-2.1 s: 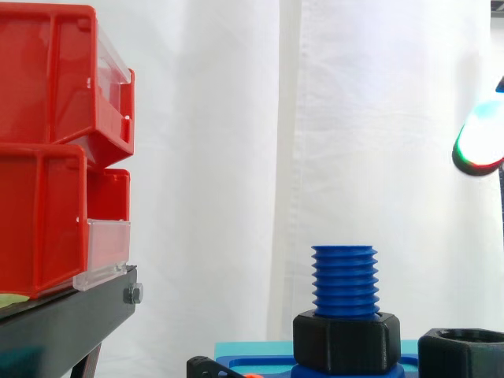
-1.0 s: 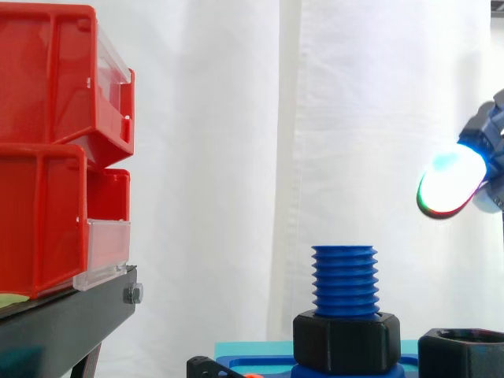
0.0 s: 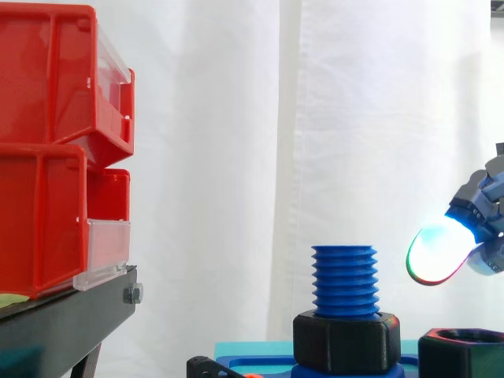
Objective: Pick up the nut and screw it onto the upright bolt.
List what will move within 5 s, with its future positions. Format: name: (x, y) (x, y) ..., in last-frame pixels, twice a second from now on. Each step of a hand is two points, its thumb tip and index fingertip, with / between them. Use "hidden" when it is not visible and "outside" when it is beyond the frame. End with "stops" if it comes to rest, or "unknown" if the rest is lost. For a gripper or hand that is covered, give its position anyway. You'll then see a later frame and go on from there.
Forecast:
five-fingered robot hand: (502, 287)/(422, 275) (502, 295)/(416, 281) (502, 299)/(410, 283) (502, 298)/(410, 281) (502, 303)/(411, 287) (502, 316)/(413, 301) (502, 327)/(411, 311) (502, 335)/(414, 317) (502, 345)/(415, 328) (502, 354)/(415, 339) (502, 360)/(413, 346)

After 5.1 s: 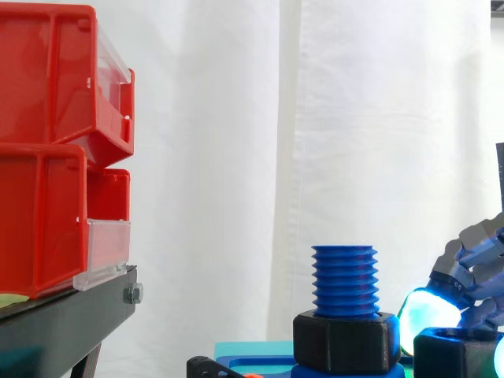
black hex nut: (466, 357) (469, 354) (482, 347) (500, 294) (470, 177) (412, 128) (365, 150) (346, 191) (345, 214) (343, 226) (345, 231)
five-fingered robot hand: (502, 361)/(413, 347) (502, 358)/(416, 349) (502, 350)/(424, 345) (502, 289)/(444, 301) (491, 160)/(416, 202) (446, 108)/(360, 155) (399, 135)/(316, 169) (380, 179)/(298, 202) (378, 205)/(298, 221) (375, 212)/(297, 237) (377, 216)/(298, 240)

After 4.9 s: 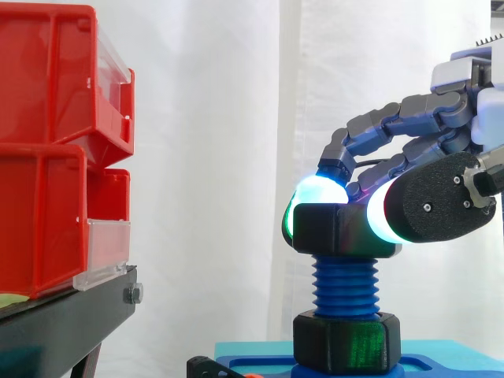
black hex nut: (346, 231) (344, 231) (346, 236) (348, 241) (350, 245) stops
five-fingered robot hand: (377, 216)/(298, 239) (376, 217)/(297, 240) (367, 230)/(292, 256) (359, 242)/(287, 272) (354, 255)/(284, 286) (356, 260)/(283, 285) (355, 259)/(282, 283) (356, 261)/(281, 284) (359, 258)/(275, 280) (355, 210)/(263, 260) (337, 113)/(255, 239)

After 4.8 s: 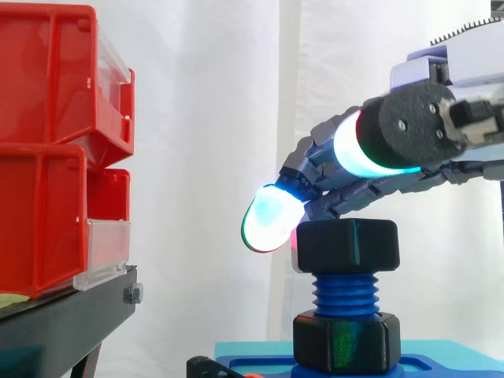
five-fingered robot hand: (344, 146)/(257, 242) (329, 75)/(252, 234) (325, 54)/(249, 228) (321, 46)/(249, 230) (318, 53)/(256, 238) (317, 65)/(263, 243) (313, 80)/(273, 245) (313, 118)/(302, 263) (314, 135)/(314, 272) (314, 146)/(299, 270) (310, 133)/(254, 245)

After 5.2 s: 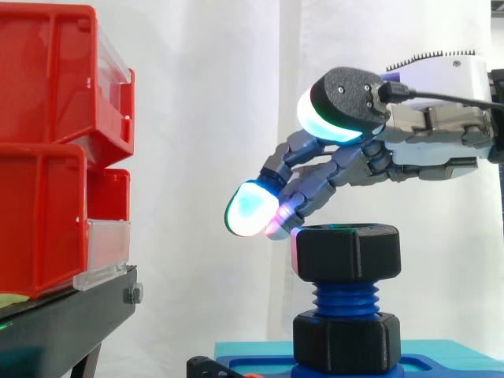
five-fingered robot hand: (306, 113)/(238, 227) (316, 88)/(229, 232) (336, 97)/(238, 258) (339, 97)/(244, 262) (342, 98)/(249, 266) (343, 105)/(266, 275) (343, 121)/(290, 281) (343, 132)/(300, 280) (341, 139)/(318, 275) (342, 162)/(302, 283) (329, 76)/(237, 196)

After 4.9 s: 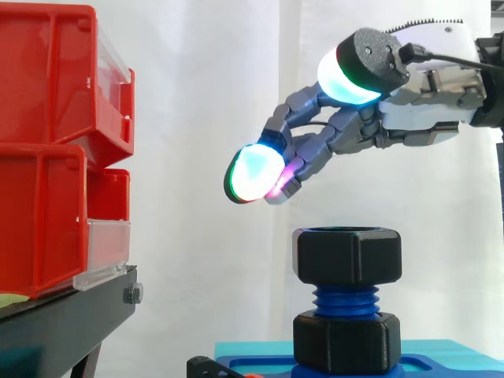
five-fingered robot hand: (327, 77)/(239, 194) (337, 70)/(231, 203) (354, 76)/(235, 221) (339, 100)/(222, 249) (341, 110)/(231, 262) (344, 120)/(241, 276) (342, 129)/(255, 281) (334, 137)/(276, 274) (325, 146)/(298, 267) (320, 138)/(275, 246) (317, 124)/(234, 223)

